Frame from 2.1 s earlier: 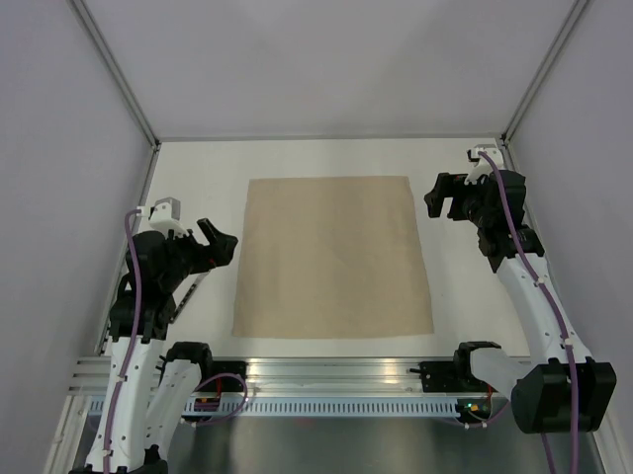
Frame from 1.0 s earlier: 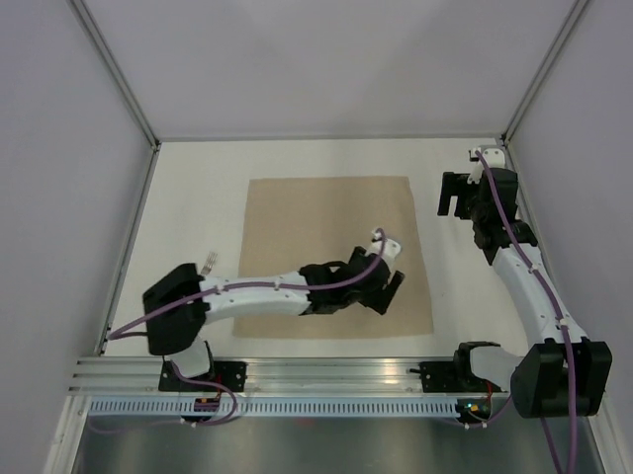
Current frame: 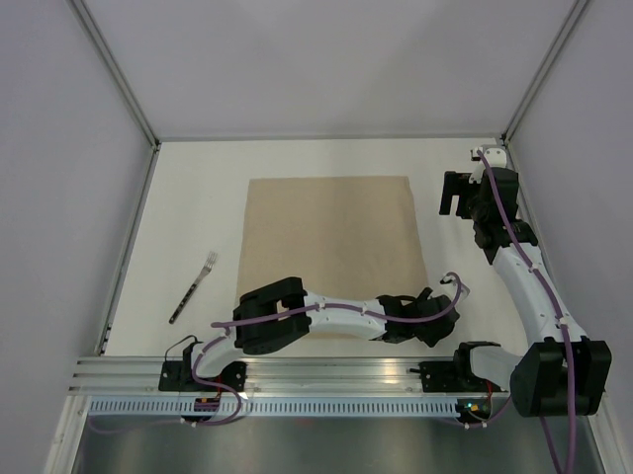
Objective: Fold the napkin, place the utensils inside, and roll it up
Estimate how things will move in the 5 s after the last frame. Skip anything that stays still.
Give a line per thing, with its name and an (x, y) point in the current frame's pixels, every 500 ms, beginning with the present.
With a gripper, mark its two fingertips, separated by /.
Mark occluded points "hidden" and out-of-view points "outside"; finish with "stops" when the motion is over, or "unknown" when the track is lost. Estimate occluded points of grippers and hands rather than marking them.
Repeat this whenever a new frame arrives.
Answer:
beige cloth napkin: (331, 259) (332, 259) (334, 261) (335, 261) (336, 262) (336, 263) (339, 265) (334, 262) (320, 252) (312, 246) (306, 242)
robot's left gripper: (426, 319)/(439, 332) (432, 324)/(434, 326) (433, 325)/(433, 325) (431, 324)/(440, 332) (431, 328)/(439, 336) (435, 329)/(436, 330) (437, 333)/(437, 333) (416, 286)/(416, 286) (345, 230)/(345, 230) (307, 196)/(307, 196) (292, 193)/(292, 193)

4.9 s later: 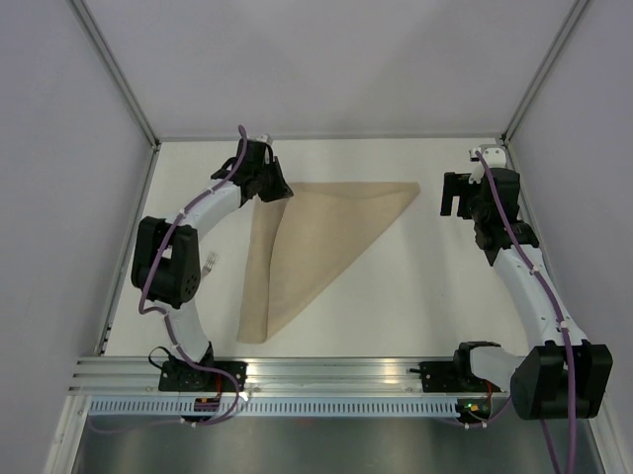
robot's left gripper: (292, 194)/(292, 194) (291, 182)/(291, 182) (287, 177)/(287, 177) (285, 172)/(285, 172) (280, 171)/(280, 171) (277, 173)/(277, 173) (274, 170)/(274, 170) (273, 172)/(273, 172) (264, 176)/(277, 169) (224, 203)/(242, 195) (196, 274)/(218, 262)
robot's right gripper: (447, 196)/(483, 195) (447, 196)/(483, 195) (447, 196)/(483, 195) (447, 196)/(483, 195) (446, 197)/(482, 195) (446, 197)/(482, 195) (446, 197)/(482, 196) (445, 198)/(481, 196) (445, 198)/(481, 197) (442, 199)/(477, 197) (434, 202)/(468, 198)

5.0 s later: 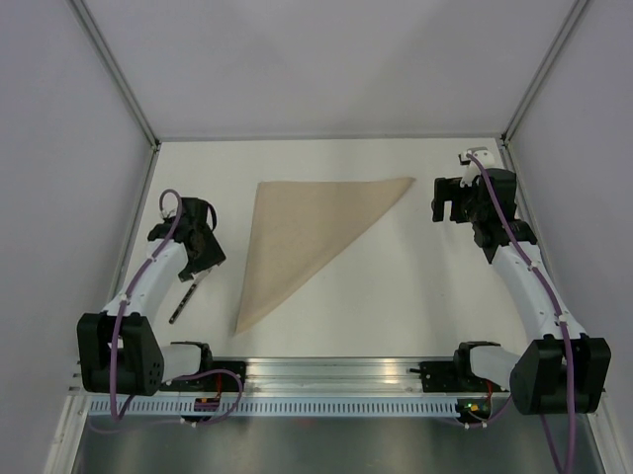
black-handled fork: (194, 286) (194, 286) (194, 286) (195, 284) (196, 281) (197, 278) (197, 277) (197, 277) (206, 277) (223, 267) (246, 252)
robot's left gripper: (193, 276)/(215, 264) (182, 283)/(206, 277) (186, 288)/(208, 285) (192, 284)/(203, 282) (198, 275)/(202, 274) (202, 264)/(207, 263) (188, 266)/(206, 262) (194, 274)/(207, 270) (203, 271)/(205, 271) (204, 263)/(206, 262) (213, 237)/(214, 236)

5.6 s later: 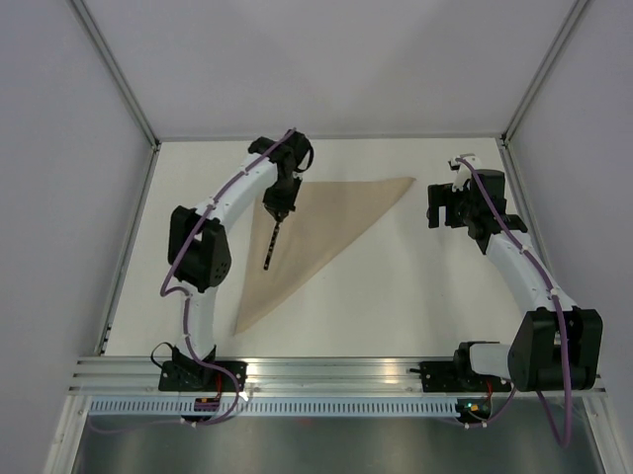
black-handled fork: (276, 232) (297, 243) (313, 251) (320, 248) (324, 248) stops
robot's left gripper: (279, 219)/(280, 220) (315, 239)/(316, 239) (319, 243)/(320, 243) (327, 241)/(328, 242) (335, 238)/(336, 239) (335, 241)/(336, 242) (333, 237)/(341, 245) (313, 212)/(325, 218) (249, 183)/(264, 184) (215, 193)/(232, 192) (214, 195)/(230, 194)
robot's right gripper: (429, 213)/(461, 209) (429, 214)/(461, 209) (429, 214)/(461, 209) (429, 215)/(461, 210) (429, 215)/(461, 210) (429, 216)/(461, 212) (429, 217)/(461, 212) (424, 219)/(455, 213) (318, 265)/(333, 239) (262, 322)/(266, 294) (246, 336)/(248, 311)

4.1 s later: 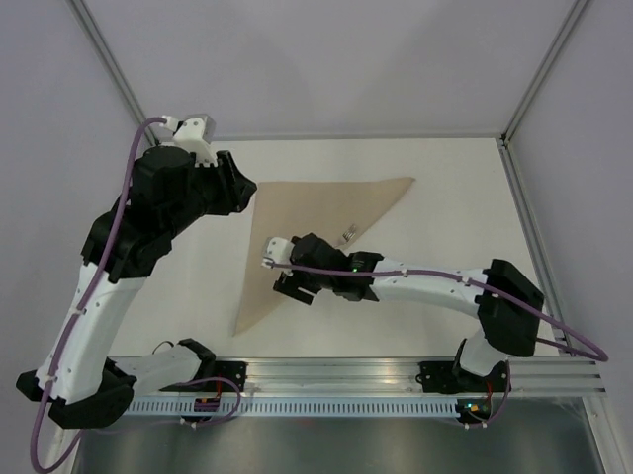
beige cloth napkin: (301, 234) (301, 234) (301, 234) (302, 233) (303, 232) (304, 231) (308, 225) (315, 218) stops
robot's left gripper: (238, 184)/(254, 184) (214, 193)/(230, 193) (213, 195)/(230, 194) (212, 197)/(229, 196) (212, 199)/(229, 198) (213, 199)/(230, 198) (227, 196)/(243, 196) (253, 190)/(268, 190) (278, 203)/(292, 204) (294, 219)/(307, 220) (304, 232)/(316, 233)
robot's right gripper: (293, 287)/(303, 258) (257, 334)/(259, 306) (244, 333)/(245, 312) (244, 332)/(244, 316) (246, 323)/(246, 322) (246, 308)/(246, 307) (260, 264)/(260, 264) (317, 222)/(317, 222) (337, 223)/(337, 223) (343, 223)/(343, 223) (348, 226)/(354, 221)

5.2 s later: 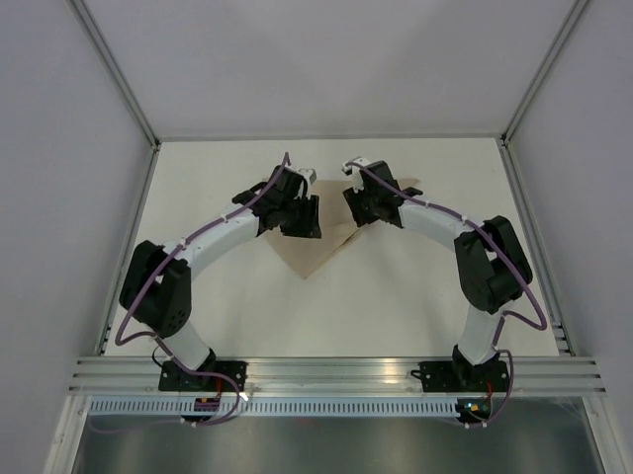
beige cloth napkin: (316, 216) (316, 216) (316, 216) (316, 216) (316, 216) (316, 216) (314, 217) (308, 221) stops
robot's left gripper: (309, 235)/(320, 236) (315, 240)/(327, 241) (317, 239)/(329, 240) (318, 240)/(329, 241) (318, 240)/(329, 241) (319, 240)/(330, 241) (290, 215)/(302, 213) (266, 210)/(278, 207) (261, 214)/(273, 211) (258, 215)/(273, 212) (265, 215)/(275, 210)
robot's right gripper: (356, 217)/(368, 210) (399, 191)/(413, 192) (408, 187)/(421, 192) (405, 181)/(415, 188) (408, 186)/(411, 188) (411, 186)/(411, 186) (359, 178)/(359, 178) (304, 233)/(304, 233) (303, 256)/(303, 256) (304, 266)/(306, 256) (327, 223)/(333, 214)

